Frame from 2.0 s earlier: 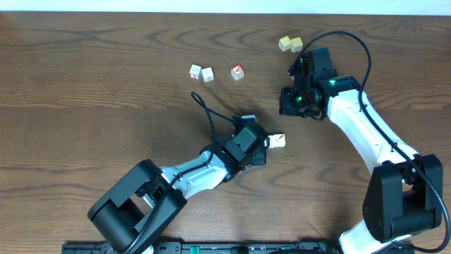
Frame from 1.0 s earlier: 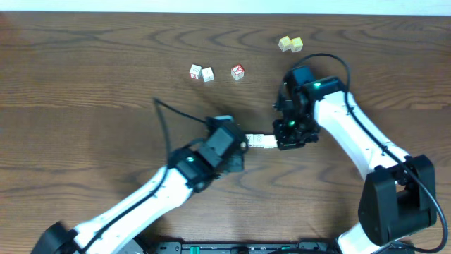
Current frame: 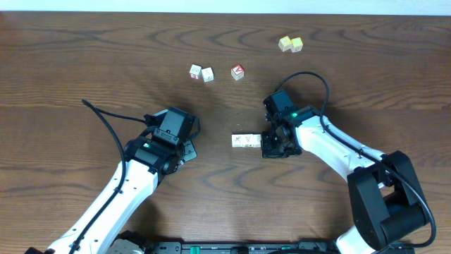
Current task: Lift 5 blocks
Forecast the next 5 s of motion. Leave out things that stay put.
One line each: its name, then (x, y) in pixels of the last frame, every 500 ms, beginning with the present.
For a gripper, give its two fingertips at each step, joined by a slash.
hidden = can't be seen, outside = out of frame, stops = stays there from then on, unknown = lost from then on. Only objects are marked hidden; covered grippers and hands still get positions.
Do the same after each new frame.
robot's left gripper: (176, 150)/(177, 149) (176, 150)/(177, 150) (176, 150)/(177, 150) (176, 150)/(177, 150) (188, 145)/(189, 144) (208, 145)/(209, 145) (218, 144)/(219, 144) (219, 141)/(220, 140) (223, 144)/(224, 144) (224, 139)/(225, 139) (225, 139)/(226, 139)
robot's right gripper: (271, 152)/(271, 152) (270, 150)/(270, 150) (268, 150)/(268, 150) (287, 150)/(287, 150) (301, 137)/(301, 137) (299, 135)/(299, 135) (293, 137)/(293, 137) (289, 141)/(289, 141) stops

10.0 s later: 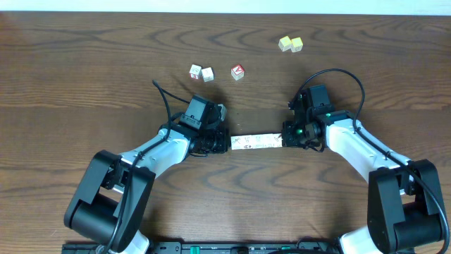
white picture block 1: (236, 143) (236, 140) (235, 141) (234, 139) (233, 139) (233, 138) (234, 135) (234, 131) stops
white picture block 2: (247, 142) (247, 140) (245, 139) (245, 137) (245, 137) (245, 137) (245, 135) (245, 130) stops
white picture block 3: (257, 141) (257, 140) (256, 137) (255, 135) (255, 135) (256, 135) (256, 134) (256, 131) stops
white picture block 4: (268, 141) (268, 140) (266, 134) (266, 133) (266, 133) (266, 133) (268, 134) (268, 130) stops
white picture block 5: (278, 140) (278, 140) (277, 132) (277, 130) (277, 131) (278, 132) (278, 134) (279, 130) stops
robot's left gripper: (229, 144)/(230, 144) (229, 141)/(230, 141) (228, 142)/(229, 142) (226, 139)/(227, 139) (226, 139)/(227, 139) (226, 139)/(227, 138) (227, 134)/(228, 134) (227, 131)/(228, 131) stops
robot's right gripper: (284, 138)/(284, 138) (283, 138)/(283, 138) (282, 129)/(282, 129) (281, 131)/(281, 131) (282, 128)/(282, 128) (282, 128)/(282, 128) (283, 131)/(283, 131) (284, 127)/(284, 127) stops

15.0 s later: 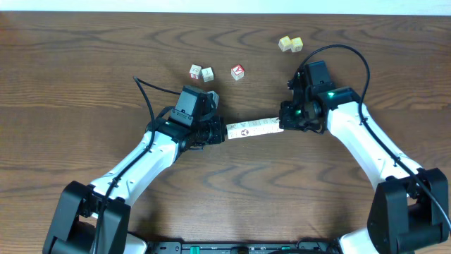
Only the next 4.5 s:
white picture block 1: (233, 131) (231, 131) (232, 134) (233, 136) (233, 138) (234, 139) (236, 142) stops
white picture block 2: (244, 130) (242, 130) (243, 132) (244, 135) (245, 138) (245, 139) (247, 141) stops
white picture block 3: (255, 128) (254, 129) (254, 132) (255, 135) (255, 138) (255, 139) (257, 141) stops
white picture block 4: (266, 126) (265, 128) (265, 131) (266, 134) (266, 137) (266, 139) (268, 140) (269, 140) stops
white picture block 5: (278, 125) (276, 128) (276, 131) (276, 134) (277, 137) (276, 139) (278, 139) (280, 139) (280, 141) (279, 143)
robot's left gripper: (225, 131)/(226, 131) (224, 131)/(225, 131) (224, 131)/(225, 131) (225, 136)/(226, 136) (226, 137)/(227, 137) (226, 137)/(227, 137) (230, 145)/(231, 145) stops
robot's right gripper: (282, 121)/(282, 121) (280, 124)/(280, 124) (281, 128)/(281, 128) (281, 127)/(281, 127) (282, 132)/(282, 132) (281, 135)/(281, 135) (283, 133)/(283, 133) (284, 134)/(284, 134) (284, 136)/(284, 136) (284, 138)/(284, 138)

